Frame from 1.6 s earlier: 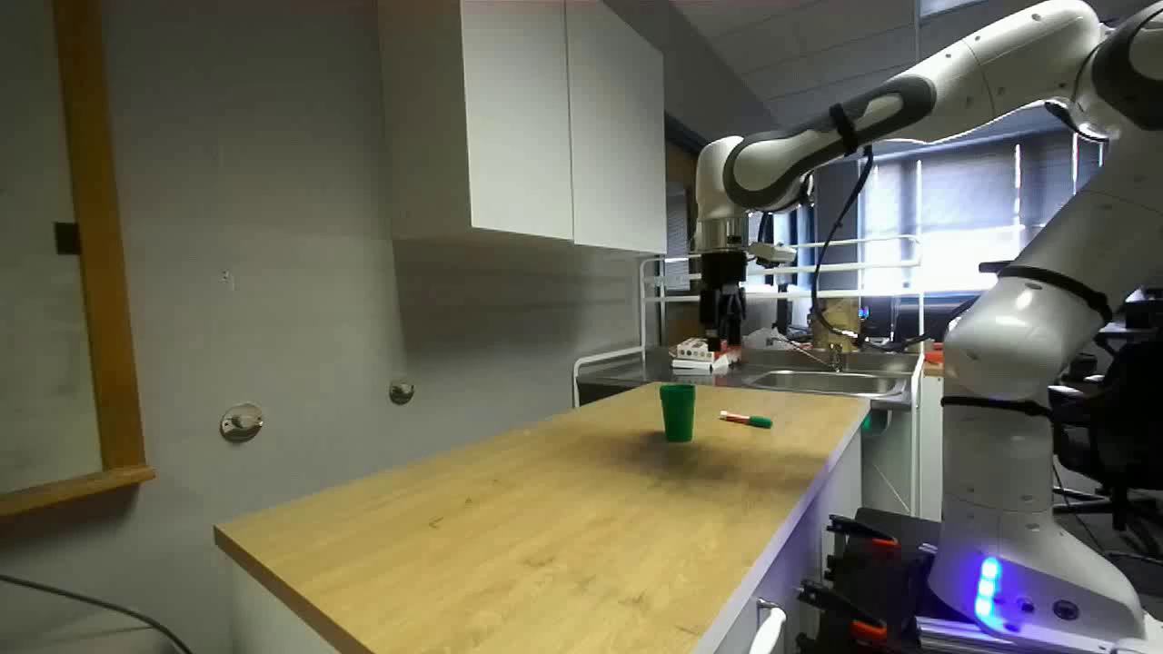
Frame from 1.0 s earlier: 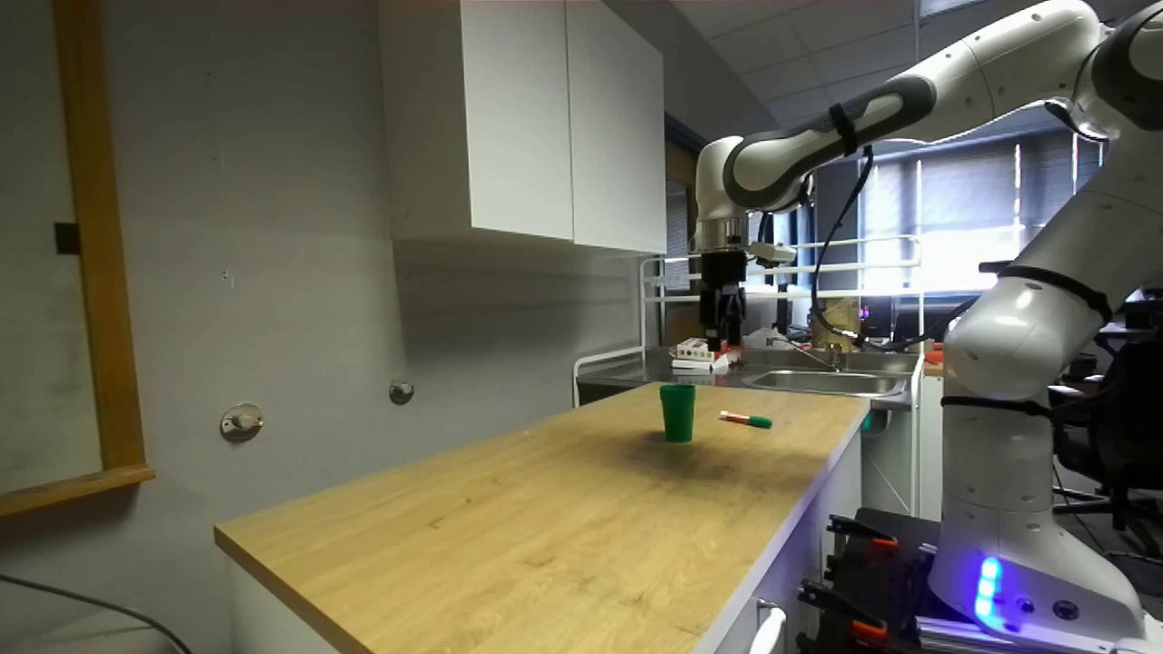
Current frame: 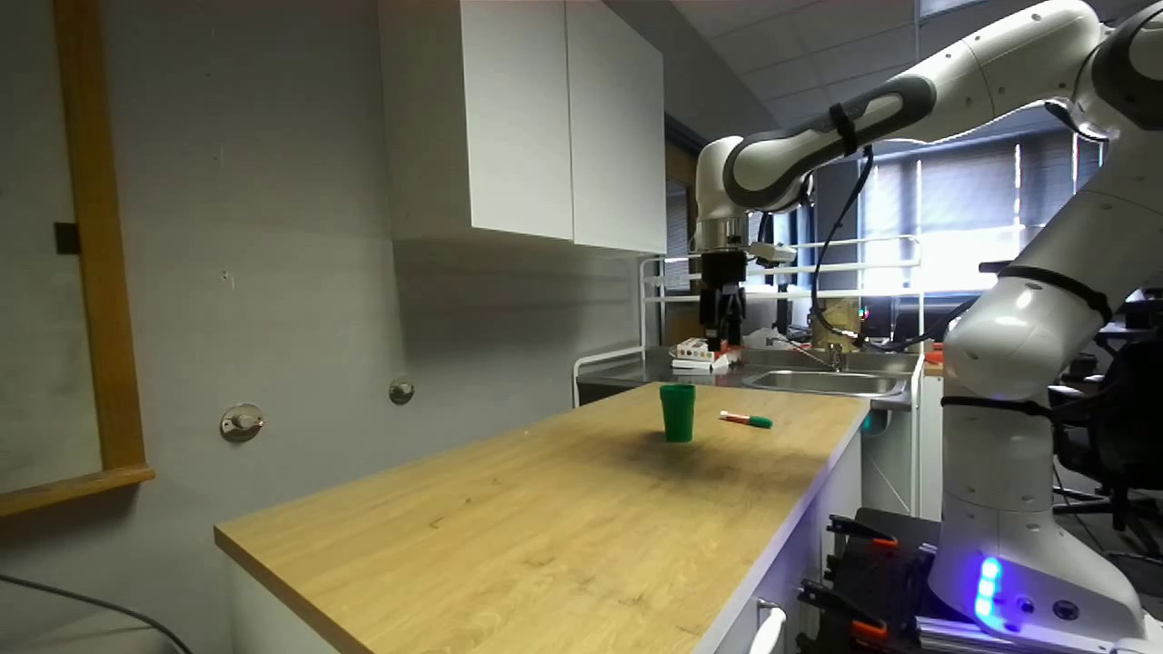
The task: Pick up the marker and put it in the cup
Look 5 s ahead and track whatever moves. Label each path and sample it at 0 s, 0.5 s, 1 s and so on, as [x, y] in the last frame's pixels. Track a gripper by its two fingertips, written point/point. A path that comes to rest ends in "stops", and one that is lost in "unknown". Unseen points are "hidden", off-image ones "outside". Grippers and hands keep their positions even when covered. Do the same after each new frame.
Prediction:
gripper: [732, 344]/[714, 350] [735, 343]/[714, 349] [743, 344]/[721, 347] [753, 351]/[732, 355] [728, 372]/[710, 378] [741, 398]/[722, 404] [765, 410]/[745, 414] [756, 412]/[736, 415] [747, 413]/[726, 416] [747, 420]/[727, 423] [742, 424]/[733, 425]

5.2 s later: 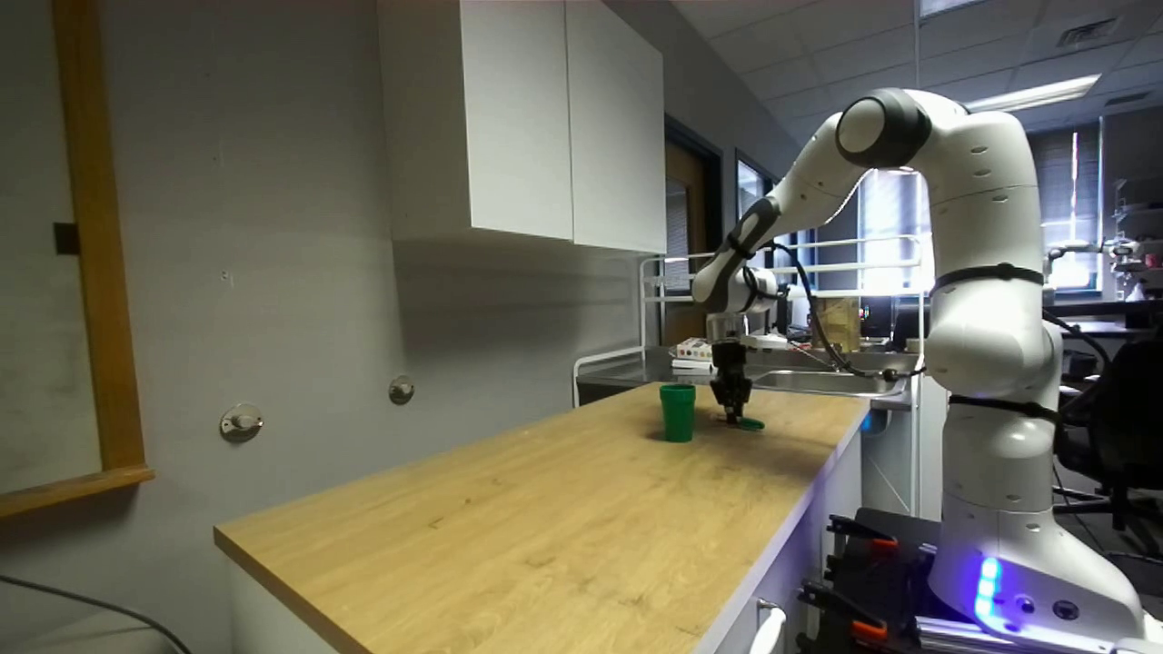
green-capped marker: [743, 421] [727, 396] [704, 360] [681, 327] [669, 320] [676, 335] [683, 350] [688, 361] [686, 366] [681, 368] [676, 368]
gripper: [739, 422]/[734, 423] [728, 405]/[723, 406] [700, 353]/[694, 353] [678, 321]/[671, 320] [668, 312]/[660, 311] [681, 330]/[673, 330] [684, 344]/[675, 344] [688, 350]/[679, 350] [686, 354]/[678, 355] [676, 355]/[668, 356] [669, 351]/[661, 352]

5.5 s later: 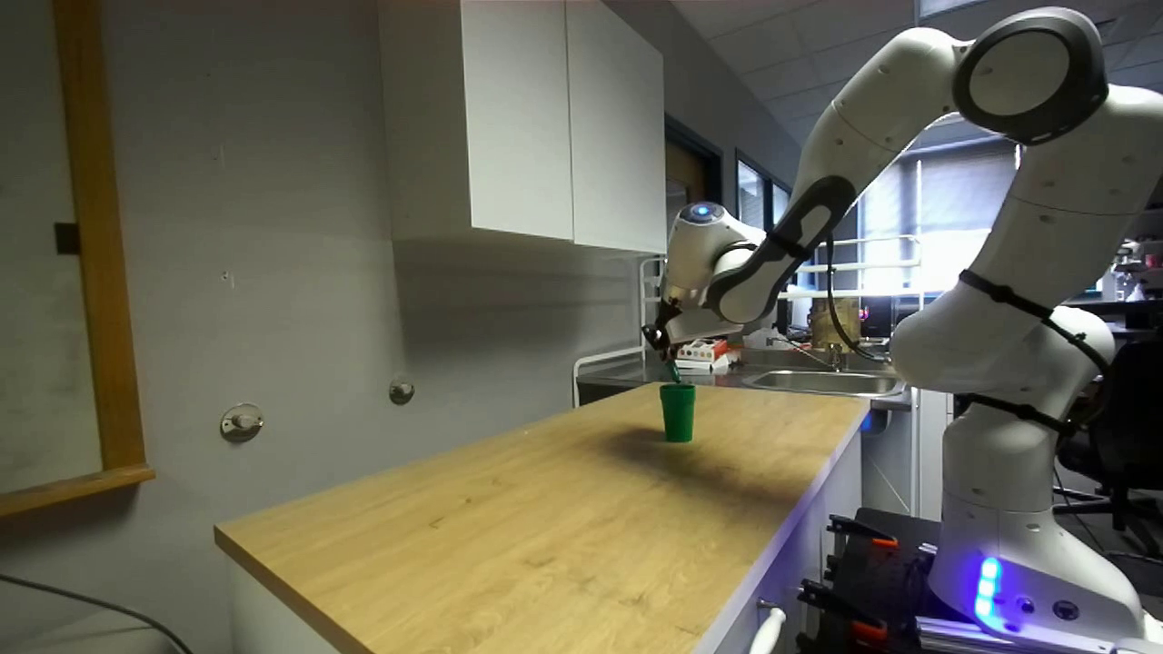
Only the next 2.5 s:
green-capped marker: [671, 367] [669, 370] [671, 373] [675, 377] [679, 396] [680, 403]

